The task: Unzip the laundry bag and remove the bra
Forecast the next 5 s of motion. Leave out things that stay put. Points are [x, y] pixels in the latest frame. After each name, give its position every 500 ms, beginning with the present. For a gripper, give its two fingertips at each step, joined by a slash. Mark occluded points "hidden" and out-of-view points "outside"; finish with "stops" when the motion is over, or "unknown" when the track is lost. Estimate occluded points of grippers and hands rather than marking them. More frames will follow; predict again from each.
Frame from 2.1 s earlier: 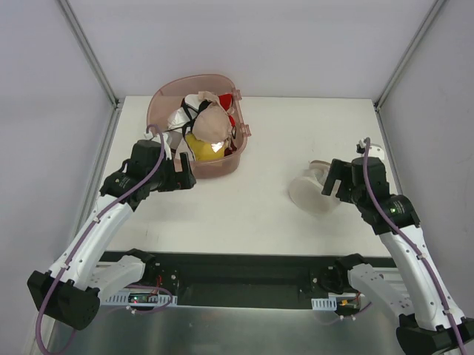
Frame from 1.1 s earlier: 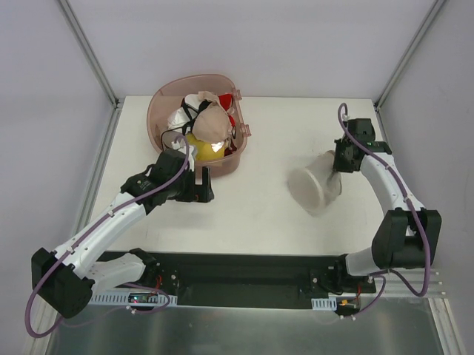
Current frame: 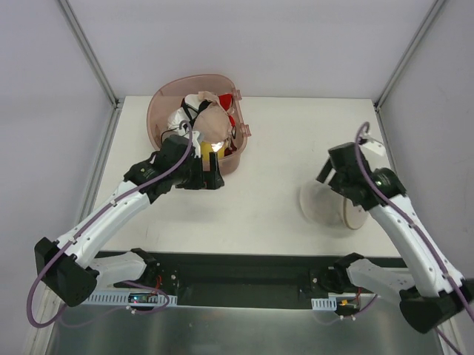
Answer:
white mesh laundry bag: [332, 204] [316, 196] [298, 200] [281, 204] [281, 204] [276, 212] [278, 215] [291, 209] [298, 209] [303, 210] [300, 214]
robot's left gripper: [199, 182]/[224, 183] [205, 185]/[230, 187] [218, 187]/[243, 192] [262, 185]/[283, 197] [287, 179]/[301, 194] [285, 199]/[286, 200] [284, 198]/[284, 199] [280, 179]/[288, 206] [296, 181]/[308, 204] [301, 189]/[308, 212] [300, 200]/[303, 209]
robot's right gripper: [327, 176]/[353, 189] [349, 185]/[368, 200] [298, 202]/[310, 210] [334, 176]/[354, 190] [336, 184]/[358, 200] [319, 184]/[337, 200] [294, 185]/[301, 202] [303, 183]/[303, 183] [313, 186]/[313, 186] [314, 191]/[314, 191] [312, 193]/[312, 194]

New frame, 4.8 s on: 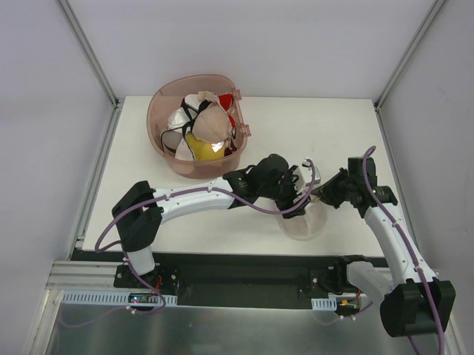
white mesh laundry bag: [301, 212] [298, 217] [293, 220] [293, 221] [293, 223] [293, 223] [293, 223] [285, 221] [294, 218] stops
robot's left gripper: [300, 195]/[306, 213] [300, 204]/[300, 205] [294, 205]/[294, 206] [294, 208]/[295, 209] [294, 208]/[295, 209] [295, 208]/[295, 209] [294, 207]/[295, 208] [287, 200]/[287, 201] [283, 193]/[288, 210] [302, 186]/[308, 206] [305, 201]/[316, 219]
robot's right gripper: [312, 193]/[312, 193] [311, 183]/[326, 198] [311, 191]/[318, 194] [303, 195]/[309, 197] [304, 199]/[310, 201] [306, 202]/[309, 203] [309, 201]/[309, 201] [318, 199]/[318, 199] [322, 189]/[322, 189] [324, 192]/[324, 192] [324, 194]/[324, 194]

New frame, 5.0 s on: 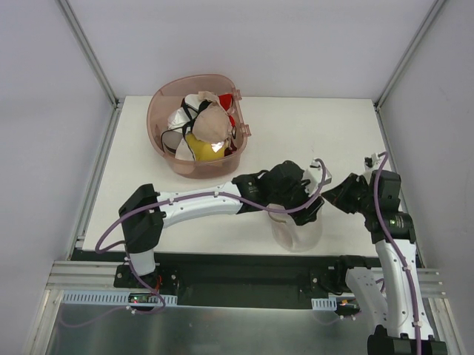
white mesh laundry bag: [296, 219] [290, 219] [284, 219] [281, 217] [283, 213] [290, 207] [297, 208] [286, 202] [265, 209] [258, 208] [259, 208]
robot's left gripper: [306, 201]/[316, 219] [306, 208]/[307, 209] [287, 191]/[287, 192] [286, 192]/[287, 193] [291, 191]/[291, 192] [299, 162]/[301, 191] [310, 181]/[319, 208] [262, 171]/[280, 193] [258, 172]/[277, 192] [292, 200]/[303, 225] [281, 207]/[283, 215]
robot's right gripper: [324, 194]/[324, 194] [325, 196]/[325, 196] [320, 187]/[320, 187] [318, 176]/[326, 181] [307, 188]/[317, 194] [338, 184]/[352, 195] [340, 195]/[354, 209] [302, 204]/[311, 212] [294, 177]/[309, 192] [333, 201]/[344, 222] [332, 201]/[342, 221]

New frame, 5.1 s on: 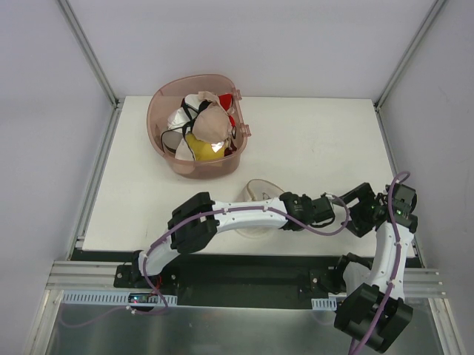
white mesh laundry bag: [259, 208] [264, 210] [265, 209] [270, 205] [272, 205] [273, 206] [271, 206] stops
robot's left gripper: [282, 209]/[282, 210] [280, 191]/[281, 192] [273, 190]/[273, 191] [277, 184]/[277, 185] [277, 187]/[277, 188] [277, 187]/[277, 188] [276, 188]/[276, 189] [276, 188]/[276, 189] [275, 188]/[275, 189] stops
robot's right gripper: [332, 201]/[342, 221] [326, 195]/[336, 213] [316, 181]/[327, 190] [300, 191]/[312, 192] [292, 188]/[300, 190] [289, 186]/[296, 187] [292, 183]/[298, 184] [292, 186]/[296, 186] [290, 189]/[292, 189] [292, 187]/[292, 187] [301, 188]/[301, 188]

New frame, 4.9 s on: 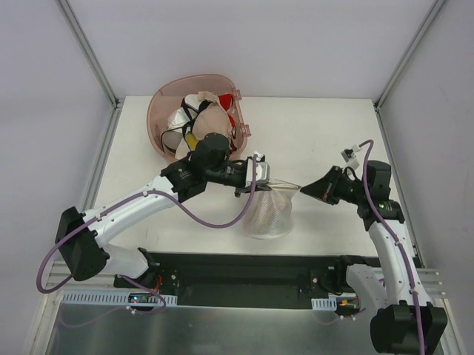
white mesh laundry bag: [270, 209] [266, 205] [269, 197] [277, 195] [294, 206] [295, 206] stops
robot's left gripper: [272, 186]/[272, 187] [271, 183]/[271, 184] [275, 175]/[275, 176] [285, 171]/[286, 172] [292, 175]/[303, 189] [299, 170]/[312, 184] [279, 169]/[294, 183] [245, 146]/[265, 157] [235, 146]/[255, 155] [254, 169]/[272, 173] [259, 188]/[276, 187]
robot's right gripper: [302, 189]/[302, 189] [293, 180]/[293, 180] [287, 170]/[291, 173] [329, 184]/[340, 191] [329, 197]/[341, 205] [330, 193]/[344, 203] [325, 189]/[325, 189] [318, 157]/[318, 157] [268, 198]/[270, 198] [268, 197]/[275, 197] [270, 200]/[277, 200]

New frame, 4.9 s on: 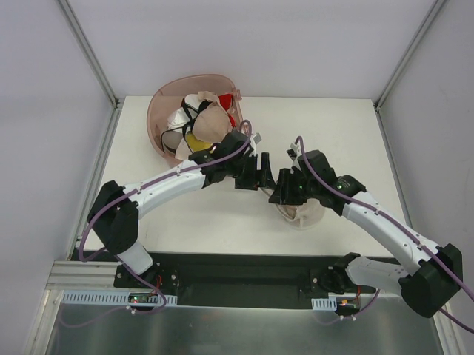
white mesh laundry bag: [296, 202] [301, 211] [301, 212] [300, 211] [304, 207] stops
pink satin bra: [298, 205] [306, 211] [306, 211] [305, 210] [303, 202] [300, 194] [303, 161] [304, 171] [273, 152] [221, 125] [211, 127]
robot's left gripper: [259, 188]/[276, 187] [270, 188]/[270, 188] [268, 190]/[269, 190] [268, 189]/[269, 189] [267, 190]/[268, 190] [268, 195]/[268, 195] [255, 178]/[275, 180] [233, 154]/[251, 160] [212, 153]/[234, 162] [192, 150]/[218, 157] [194, 167]/[219, 172]
robot's right gripper: [270, 200]/[277, 200] [276, 197]/[288, 197] [293, 191]/[304, 193] [302, 197]/[306, 197] [291, 174]/[291, 174] [293, 164]/[293, 164] [311, 145]/[311, 145] [308, 146]/[308, 146] [268, 122]/[268, 122] [210, 85]/[210, 85] [212, 116]/[229, 122]

